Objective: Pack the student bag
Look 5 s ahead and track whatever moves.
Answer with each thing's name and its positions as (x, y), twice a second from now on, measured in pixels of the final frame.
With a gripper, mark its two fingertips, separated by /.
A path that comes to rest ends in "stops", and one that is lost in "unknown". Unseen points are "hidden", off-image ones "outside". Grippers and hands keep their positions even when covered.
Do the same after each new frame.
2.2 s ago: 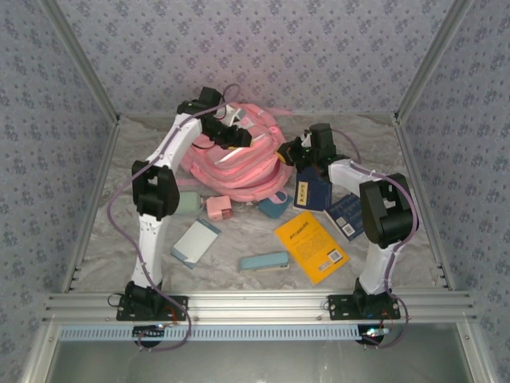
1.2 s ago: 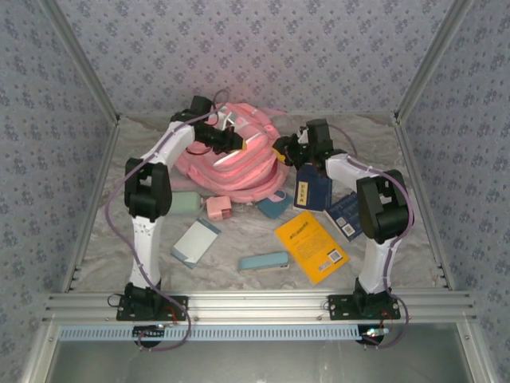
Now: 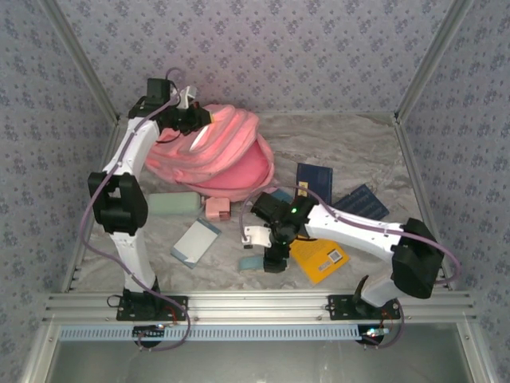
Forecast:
pink backpack: (210, 153) (207, 153) (206, 152) (212, 152) (218, 152) (221, 150) (216, 148) (204, 146) (201, 147) (198, 148) (197, 149)
light blue pencil case: (264, 262) (263, 261) (261, 234) (261, 185) hidden hidden hidden hidden hidden hidden hidden
small pink pencil sharpener: (218, 208) (218, 208) (218, 208) (218, 208) (218, 208) (218, 208) (218, 208) (218, 208) (220, 212) (222, 215) (222, 219)
robot's left gripper: (213, 121)/(213, 121) (210, 121)/(210, 121) (210, 119)/(210, 119) (209, 110)/(209, 110) (214, 107)/(214, 107) (217, 104)/(217, 104) (205, 101)/(205, 101) (196, 101)/(196, 101) (193, 108)/(193, 108) stops
robot's right gripper: (268, 266)/(269, 243) (270, 266)/(270, 254) (267, 254)/(268, 248) (271, 186)/(276, 186) (248, 146)/(252, 150) (213, 147)/(217, 152) (220, 137)/(231, 149) (233, 168)/(251, 166) (207, 205)/(227, 194) (201, 209)/(220, 199) (209, 222)/(227, 210)

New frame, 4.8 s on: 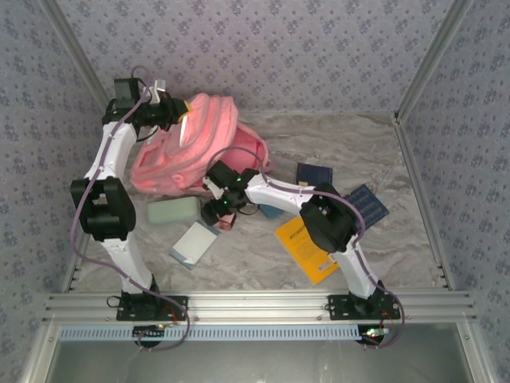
pink backpack: (197, 149) (197, 149) (197, 150) (211, 150) (227, 156) (240, 167) (248, 169) (234, 159) (229, 158) (223, 156) (222, 158)
small pink pencil sharpener: (223, 217) (221, 220) (221, 222) (240, 211) (262, 190) (277, 170) hidden hidden hidden hidden hidden
pale green glasses case: (174, 210) (174, 210) (174, 210) (175, 212) (178, 215) (182, 218) stops
robot's left gripper: (191, 109)/(191, 109) (191, 110)/(191, 110) (191, 110)/(191, 110) (204, 109)/(204, 109) (230, 110)/(230, 110) (244, 119)/(244, 119) (245, 118)/(245, 118) (224, 109)/(224, 109) (215, 110)/(215, 110) (224, 121)/(224, 121) (226, 125)/(226, 125)
robot's right gripper: (209, 219)/(227, 208) (214, 227)/(231, 211) (219, 229)/(233, 214) (236, 225)/(249, 213) (276, 190)/(293, 183) (269, 182)/(286, 181) (249, 157)/(266, 167) (251, 147)/(271, 154) (284, 179)/(299, 184) (281, 203)/(291, 211) (277, 203)/(286, 211)

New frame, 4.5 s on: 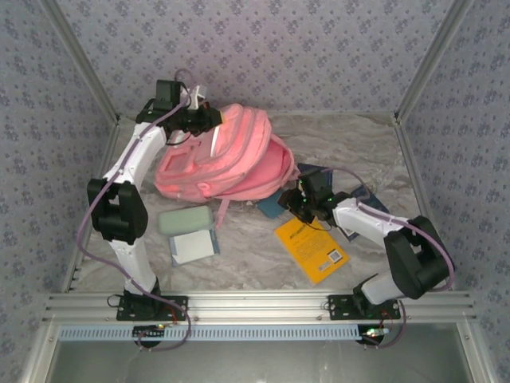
pink backpack: (223, 156) (222, 158) (220, 159) (219, 159) (218, 159) (218, 160) (219, 164) (220, 168) (225, 161) (239, 167) (252, 174)
teal wallet: (275, 203) (270, 200) (265, 197) (264, 195) (272, 198) (278, 201) (279, 202) (279, 203) (302, 194) (294, 184) (276, 178)
robot's left gripper: (224, 121)/(224, 121) (226, 125)/(226, 125) (227, 127)/(227, 127) (228, 129)/(228, 129) (220, 123)/(220, 123) (237, 141)/(237, 141) (246, 160)/(246, 160) (247, 160)/(247, 160) (235, 125)/(235, 125) (249, 122)/(249, 122) (250, 125)/(250, 125)
robot's right gripper: (281, 203)/(291, 211) (277, 203)/(286, 211) (272, 196)/(277, 202) (272, 197)/(272, 197) (282, 204)/(282, 204) (290, 208)/(290, 208) (284, 202)/(289, 207) (283, 206)/(284, 207) (311, 194)/(311, 194) (308, 176)/(309, 176) (283, 174)/(283, 174)

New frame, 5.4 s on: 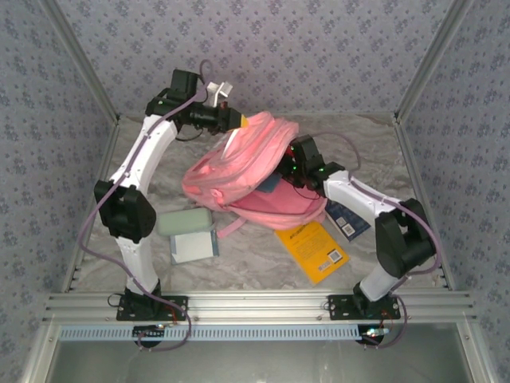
pink backpack: (252, 173) (226, 150) (198, 150) (191, 159) (189, 160) (188, 160) (187, 160) (187, 160) (188, 162) (189, 162) (198, 164)
teal wallet: (269, 176) (238, 155) hidden hidden hidden hidden hidden hidden hidden hidden hidden
pale green glasses case: (185, 222) (185, 222) (185, 222) (185, 222) (185, 222) (184, 221) (196, 217) (217, 211) (240, 227) (252, 233) (267, 220)
robot's left gripper: (246, 124)/(246, 124) (209, 105)/(209, 105) (195, 115)/(195, 115) (194, 132)/(194, 132) (189, 133)/(189, 133) (188, 133)/(188, 133) (187, 133)/(187, 133) (187, 133)/(187, 133) (191, 134)/(191, 134) stops
robot's right gripper: (272, 165)/(286, 173) (277, 162)/(295, 163) (237, 202)/(249, 188) (207, 220)/(211, 200) (196, 228)/(199, 203) (195, 228)/(197, 207) (205, 225)/(207, 208) (231, 223)/(238, 207) (251, 241)/(262, 228) (254, 251)/(270, 236) (255, 255)/(271, 240)

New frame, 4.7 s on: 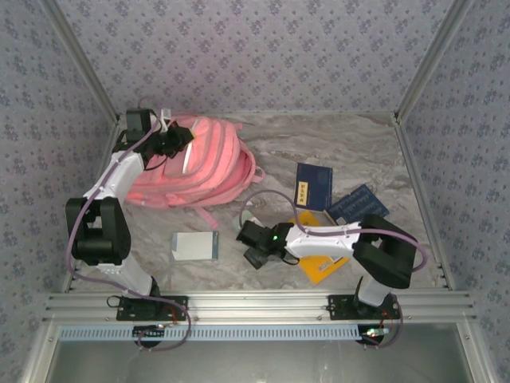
pink backpack: (190, 163) (204, 164) (218, 166) (240, 177) (241, 184) (241, 181) (241, 177) (244, 177) (245, 174) (236, 168) (228, 162)
pale green glasses case: (254, 234) (276, 211) (298, 187) (303, 179) (292, 179) (293, 182) hidden hidden hidden hidden hidden
robot's left gripper: (194, 137)/(194, 137) (197, 135)/(197, 135) (223, 129)/(223, 129) (235, 135)/(235, 135) (234, 136)/(234, 136) (230, 130)/(230, 130) (233, 128)/(233, 128) (237, 126)/(237, 126) (229, 121)/(229, 121) (223, 124)/(223, 124) (216, 121)/(216, 121)
robot's right gripper: (255, 255)/(273, 238) (258, 250)/(273, 237) (290, 209)/(309, 204) (296, 193)/(312, 197) (275, 192)/(289, 198) (289, 205)/(304, 199) (270, 186)/(284, 172) (257, 161)/(266, 139) (265, 174)/(283, 151) (282, 179)/(305, 167) (240, 226)/(258, 206)

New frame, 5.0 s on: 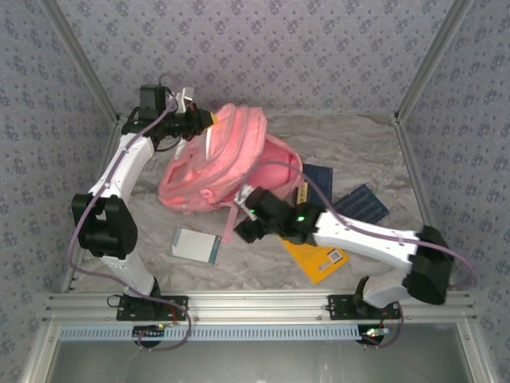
pink backpack: (228, 162) (224, 168) (222, 172) stops
white notepad with blue edge: (196, 246) (196, 246) (196, 246) (196, 246) (204, 247) (221, 249) (220, 249) (221, 249) (220, 253) (217, 249) (215, 244)
robot's left gripper: (216, 121)/(216, 121) (205, 149)/(213, 143) (170, 209)/(182, 199) (170, 242)/(182, 229) (173, 244)/(185, 234) (196, 250)/(204, 243) (199, 249)/(202, 247) (200, 243)/(202, 241) stops
robot's right gripper: (241, 225)/(259, 205) (220, 241)/(238, 223) (229, 246)/(248, 237) (228, 260)/(248, 251) (232, 256)/(251, 254) (229, 244)/(245, 251) (229, 242)/(243, 250) (229, 246)/(241, 256) (230, 255)/(241, 263) (230, 253)/(241, 261) (217, 236)/(226, 242)

